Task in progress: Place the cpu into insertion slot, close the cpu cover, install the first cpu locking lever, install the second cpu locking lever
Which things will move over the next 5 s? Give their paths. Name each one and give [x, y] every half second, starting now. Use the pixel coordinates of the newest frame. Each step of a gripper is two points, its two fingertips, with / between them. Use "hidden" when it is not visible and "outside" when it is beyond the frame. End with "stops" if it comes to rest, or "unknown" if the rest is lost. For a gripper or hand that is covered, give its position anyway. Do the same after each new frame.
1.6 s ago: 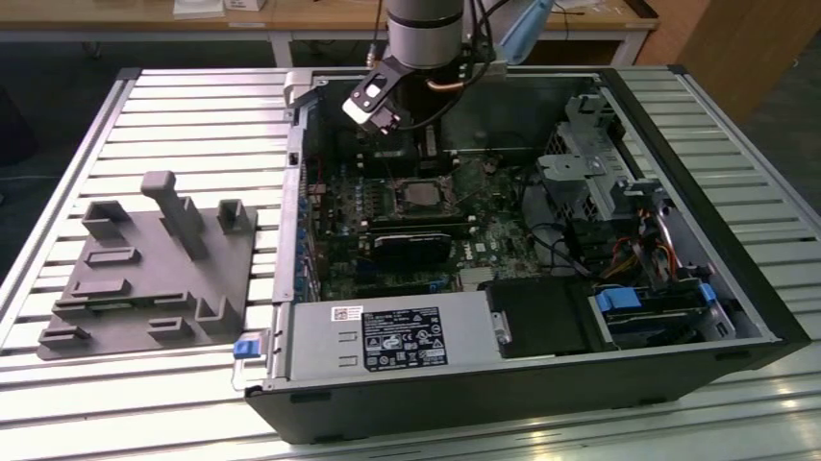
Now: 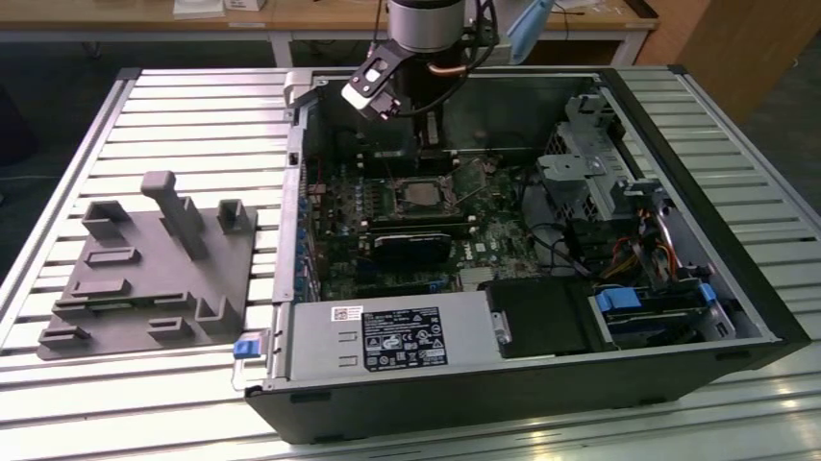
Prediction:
gripper: [427, 174]/[427, 174] [428, 173]/[427, 172] [428, 172]/[428, 172] [433, 172]/[433, 172] [438, 172]/[438, 171] [445, 171]/[444, 171] [452, 171]/[452, 171] [461, 170]/[461, 170] [472, 170]/[472, 170] [482, 169]/[482, 169] [492, 169]/[492, 168]

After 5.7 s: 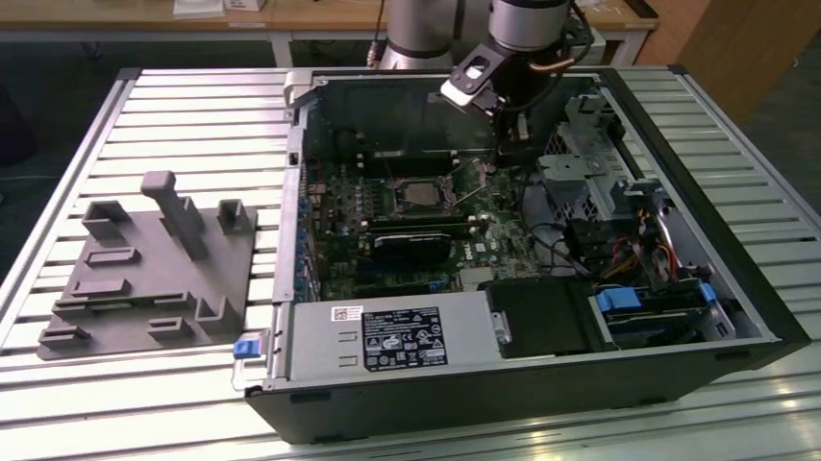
first metal cpu locking lever: [472, 191] [472, 191] [472, 191] [471, 190] [470, 189] [469, 189] [468, 188] [463, 187] [458, 187] [453, 186] [443, 190]
gripper: [499, 170]/[499, 169] [499, 174]/[499, 173] [498, 178]/[498, 177] [498, 180]/[498, 179] [498, 180]/[498, 179] [492, 180]/[492, 180] [483, 181]/[483, 180] [482, 181]/[482, 180] [479, 181]/[479, 181] [462, 182]/[461, 182] [451, 183]/[451, 183]

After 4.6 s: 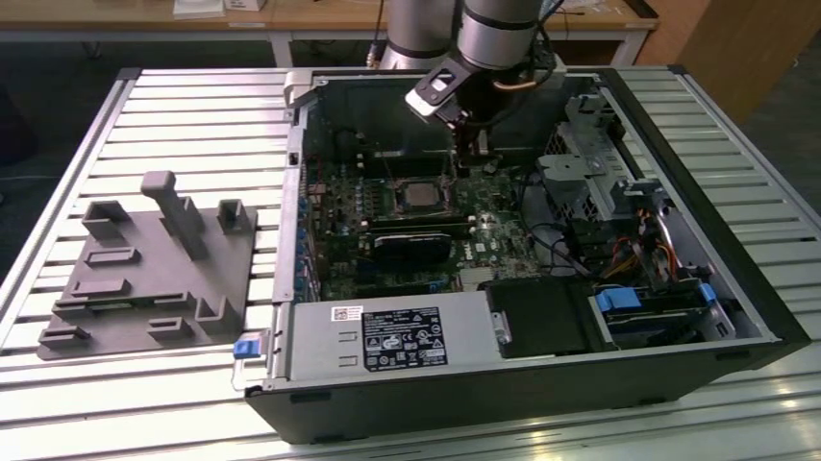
first metal cpu locking lever: [452, 186] [442, 191] [434, 199] stops
second metal cpu locking lever: [389, 169] [395, 169] [412, 170] stops
gripper: [459, 182]/[459, 182] [449, 183]/[449, 183] [441, 184]/[441, 183] [436, 185]/[436, 184] [433, 186]/[433, 185] [428, 188]/[428, 187] stops

